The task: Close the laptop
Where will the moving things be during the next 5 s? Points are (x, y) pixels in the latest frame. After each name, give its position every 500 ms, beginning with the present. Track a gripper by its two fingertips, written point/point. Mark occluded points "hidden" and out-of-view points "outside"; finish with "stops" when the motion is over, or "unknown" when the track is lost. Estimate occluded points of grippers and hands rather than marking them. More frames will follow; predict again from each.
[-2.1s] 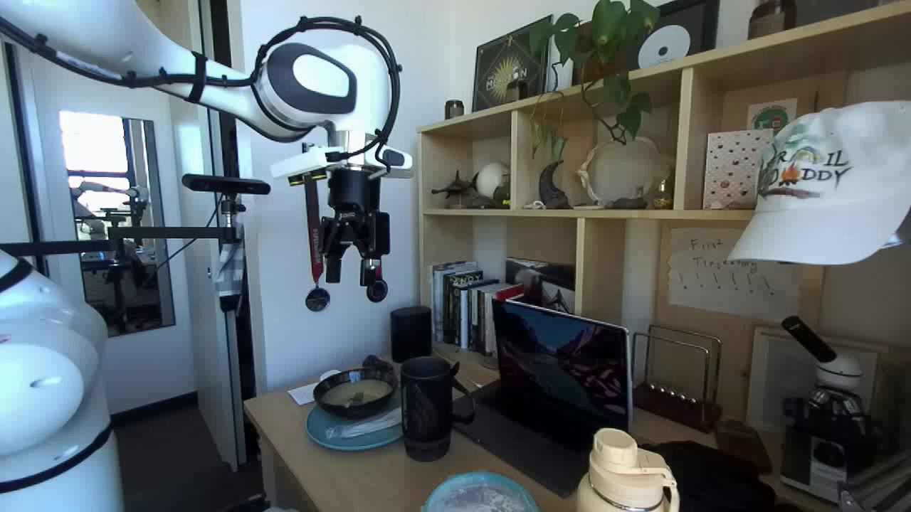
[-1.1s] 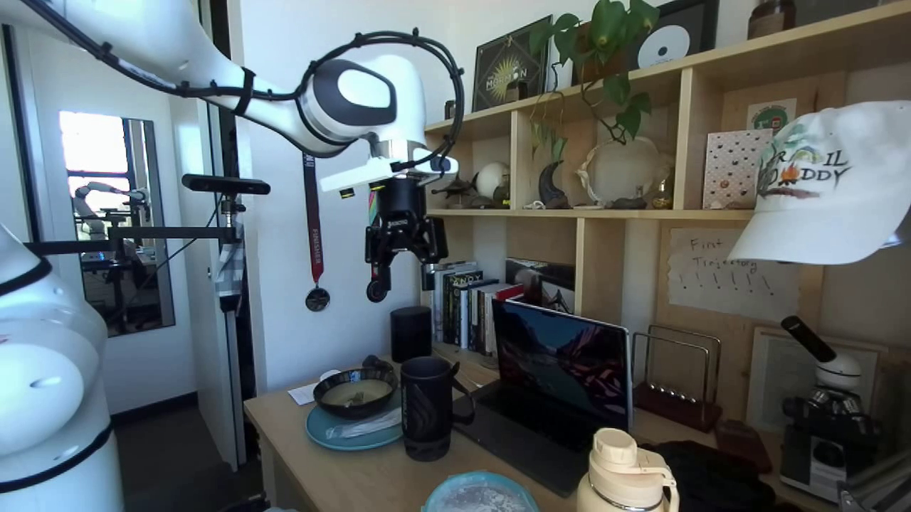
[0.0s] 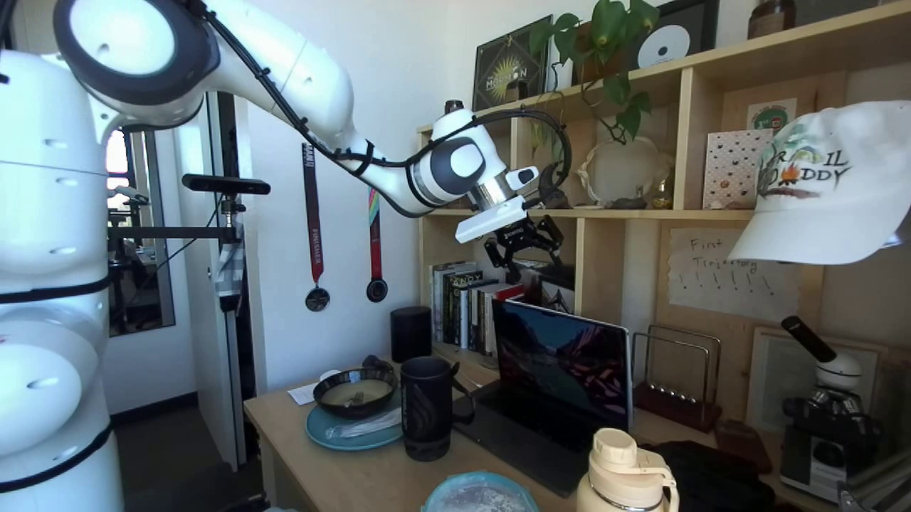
laptop: (548, 395) (548, 395) (548, 395) (548, 395) (548, 395) (548, 395) (548, 395) (548, 396) (545, 398) (541, 405) (537, 412)
gripper: (559, 265)/(521, 278) (563, 259)/(526, 271) (557, 264)/(522, 276) (550, 278)/(517, 288) (559, 286)/(526, 295) (564, 291)/(531, 298) (565, 299)/(532, 305) (564, 305)/(531, 310) (559, 312)/(526, 313) (539, 334)/(506, 329) (516, 357)/(485, 347)

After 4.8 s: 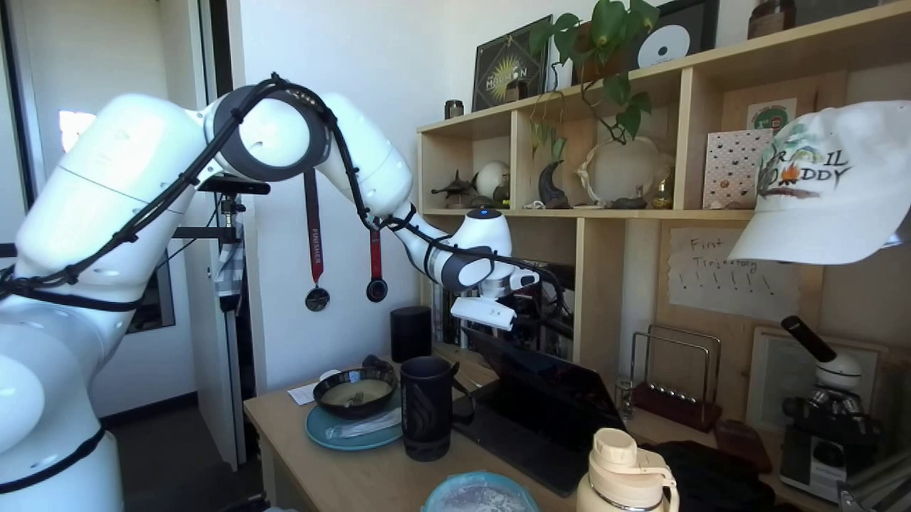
laptop: (538, 408) (535, 417) (531, 426) stops
gripper: (526, 349)/(493, 340) (503, 367)/(472, 354) (487, 386)/(457, 369) (493, 404)/(462, 388) (502, 408)/(470, 395) (499, 410)/(467, 396) (497, 414)/(467, 393) (530, 402)/(500, 379) (533, 423)/(505, 396) (539, 424)/(508, 400) (537, 357)/(502, 346)

